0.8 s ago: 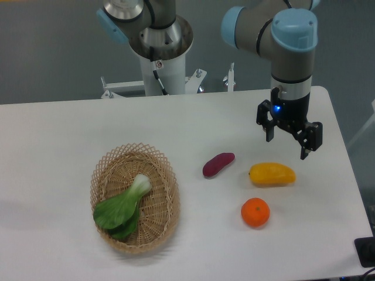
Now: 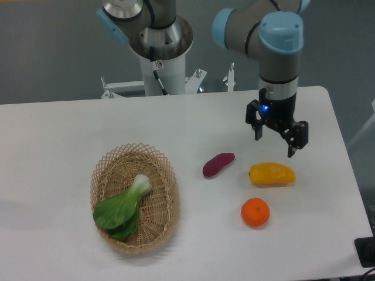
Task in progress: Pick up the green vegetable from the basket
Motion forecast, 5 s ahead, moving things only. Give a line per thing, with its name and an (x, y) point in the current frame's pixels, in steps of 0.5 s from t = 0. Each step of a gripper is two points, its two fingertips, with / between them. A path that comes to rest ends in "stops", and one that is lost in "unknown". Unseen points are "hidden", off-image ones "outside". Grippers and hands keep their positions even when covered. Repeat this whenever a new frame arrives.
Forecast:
green bok choy: (122, 208) (122, 208) (122, 208) (122, 208) (122, 208) (122, 208) (122, 208) (121, 209) (121, 212) (140, 211) (179, 209)
gripper: (291, 153)/(261, 137) (258, 163)/(227, 152) (217, 179)/(185, 168) (182, 186)/(153, 172) (155, 186)/(130, 170) (152, 187)/(129, 171) (153, 192)/(130, 176) (147, 191)/(137, 183) (146, 192)/(138, 186) (163, 191)/(153, 186) (198, 190)/(187, 185)

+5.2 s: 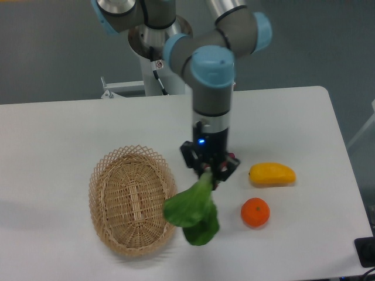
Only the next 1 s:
green bok choy: (193, 208) (247, 186) (277, 176)
gripper: (214, 187)/(203, 183) (269, 167)/(257, 162) (302, 153)/(290, 148)

